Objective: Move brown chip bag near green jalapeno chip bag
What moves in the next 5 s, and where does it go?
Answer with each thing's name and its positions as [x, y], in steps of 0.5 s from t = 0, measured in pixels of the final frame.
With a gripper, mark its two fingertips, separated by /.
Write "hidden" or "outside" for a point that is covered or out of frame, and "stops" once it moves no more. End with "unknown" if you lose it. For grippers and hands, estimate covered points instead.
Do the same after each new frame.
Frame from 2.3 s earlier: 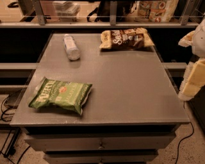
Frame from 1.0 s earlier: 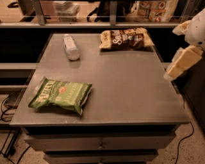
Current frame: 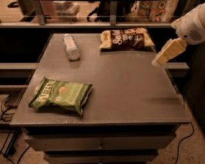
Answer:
brown chip bag: [126, 39] [126, 39] [126, 39] [126, 39] [126, 39] [126, 39] [126, 39] [125, 39] [124, 39] [123, 37] [122, 36]
robot gripper: [154, 64]/[172, 25] [141, 59]/[159, 27] [130, 55]/[146, 29] [127, 51]/[140, 31] [126, 49]/[137, 31] [124, 47]/[135, 31] [124, 44]/[135, 30] [125, 44]/[134, 32] [127, 43]/[133, 34] [129, 41]/[132, 35] [131, 35]/[133, 31]

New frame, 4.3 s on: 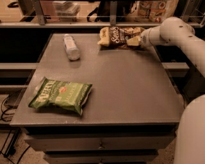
brown chip bag: [123, 38] [123, 36] [122, 33] [121, 30] [120, 30] [119, 37] [115, 45] [109, 55] [106, 61] [104, 64] [102, 68]
robot gripper: [128, 43]/[132, 36] [131, 37]/[133, 32] [131, 30]/[133, 27] [131, 25]/[132, 21] [130, 24]/[131, 20] [128, 29]/[130, 25] [125, 36]/[127, 30] [120, 44]/[123, 38] [117, 50]/[120, 44] [115, 54]/[118, 47] [114, 58]/[116, 50]

